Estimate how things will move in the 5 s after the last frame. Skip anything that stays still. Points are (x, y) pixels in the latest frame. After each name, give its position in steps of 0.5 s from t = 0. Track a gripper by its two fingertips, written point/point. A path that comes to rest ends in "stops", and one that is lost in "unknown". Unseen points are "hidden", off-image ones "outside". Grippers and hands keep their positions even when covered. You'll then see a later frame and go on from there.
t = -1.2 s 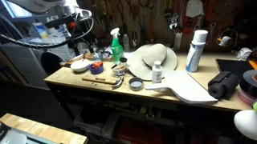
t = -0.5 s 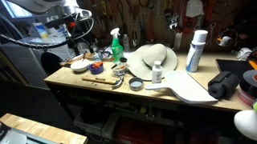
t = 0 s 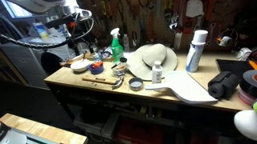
green spray bottle: (117, 47) (117, 47) (117, 47) (117, 47) (117, 47) (117, 47) (117, 47) (117, 47) (117, 47) (116, 44) (109, 37)
gripper: (93, 53)/(80, 56) (93, 53)/(80, 56) (93, 51)/(81, 52) (103, 37)/(93, 36) (108, 32)/(99, 30) (113, 35)/(104, 32) (117, 39)/(109, 37) (119, 43)/(112, 41) (119, 44)/(115, 43) (118, 40)/(115, 39) (110, 34)/(106, 32)

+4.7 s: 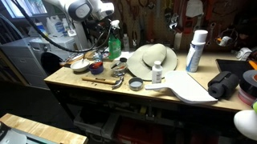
green spray bottle: (115, 42) (105, 35) (92, 31) (67, 33) (49, 42) (49, 46) (48, 49) (48, 52) (51, 56) (55, 59) (55, 60)
gripper: (117, 38)/(113, 37) (109, 31)/(105, 28) (96, 27)/(91, 23) (70, 27)/(64, 25) (55, 37)/(48, 35) (54, 39)/(47, 38) (48, 41)/(40, 42) (46, 44)/(40, 45) (53, 50)/(46, 52) (54, 51)/(48, 52) (56, 50)/(46, 53)

